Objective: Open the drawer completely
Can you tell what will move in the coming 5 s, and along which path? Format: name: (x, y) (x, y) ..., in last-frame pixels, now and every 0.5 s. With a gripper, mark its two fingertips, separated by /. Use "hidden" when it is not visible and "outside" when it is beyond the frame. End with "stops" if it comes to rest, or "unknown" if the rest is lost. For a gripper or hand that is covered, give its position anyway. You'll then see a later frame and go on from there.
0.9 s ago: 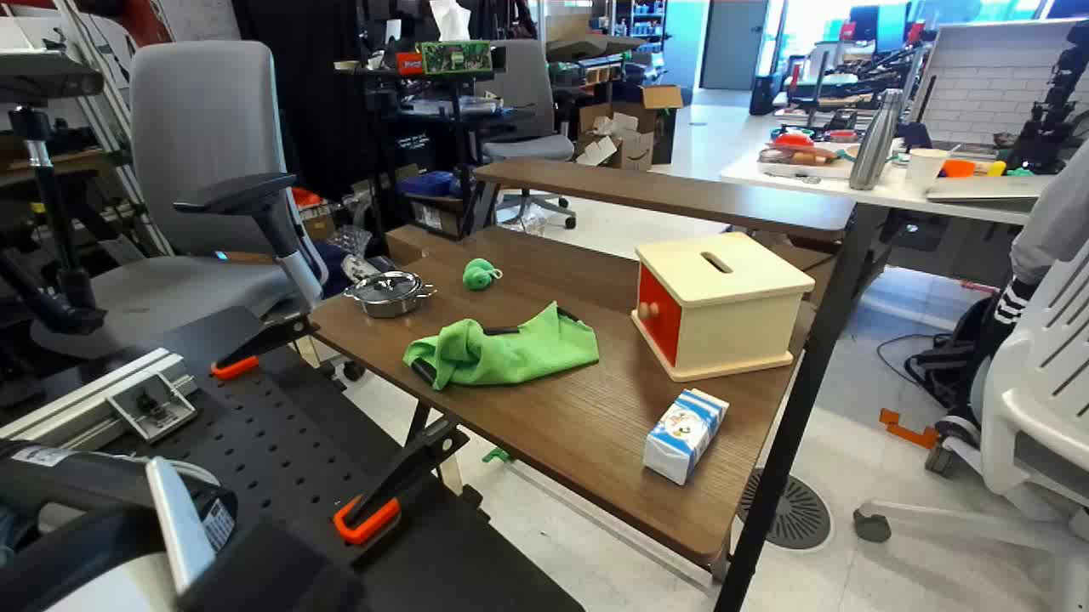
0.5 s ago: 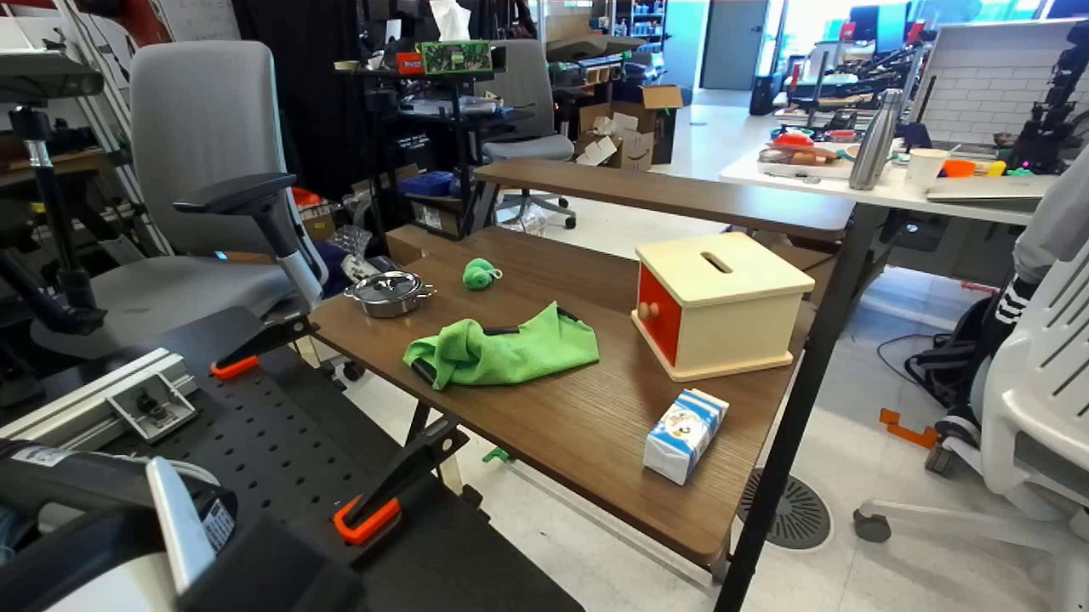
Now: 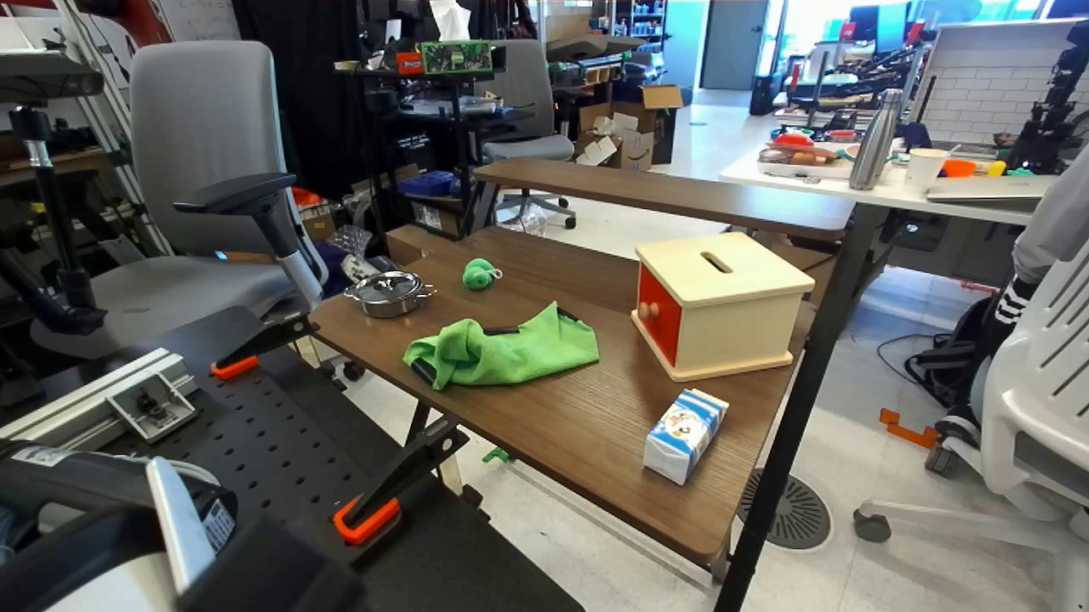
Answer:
gripper: outside (431, 39)/(409, 54) (527, 187)/(504, 173) (586, 261)/(562, 228) (601, 302)/(580, 263) (623, 323)/(602, 283) (632, 340)/(610, 301) (649, 331)/(626, 293) (651, 334)/(634, 307) (647, 329)/(640, 318) (636, 332)/(630, 321)

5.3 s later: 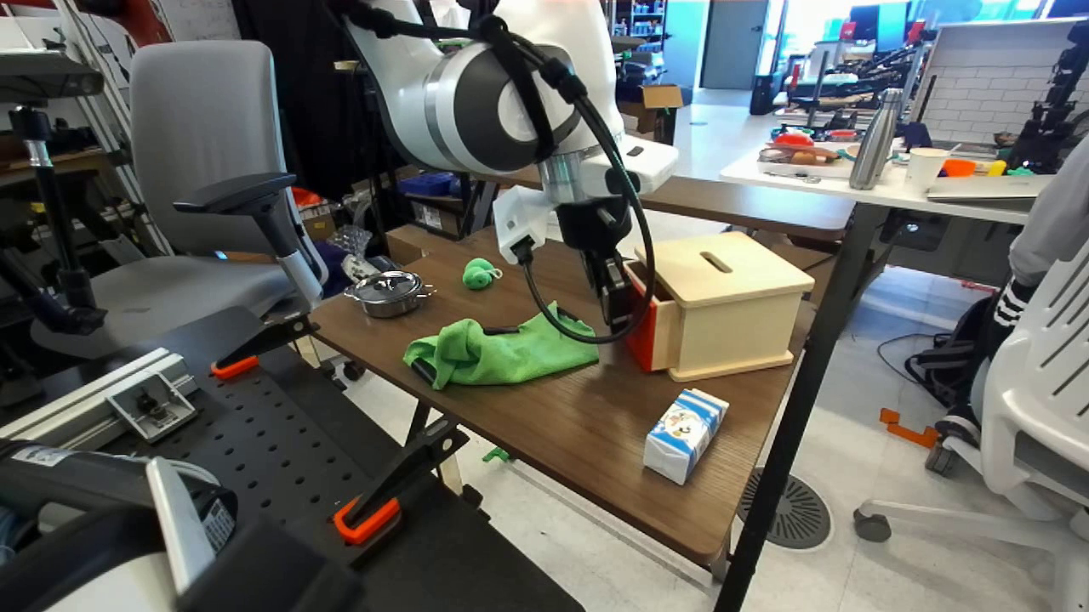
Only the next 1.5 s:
wooden drawer with red front: (677, 315) (647, 321) stops
gripper: (619, 334)/(613, 323) (585, 337)/(579, 326) (556, 357)/(539, 328) (559, 333)/(529, 298)

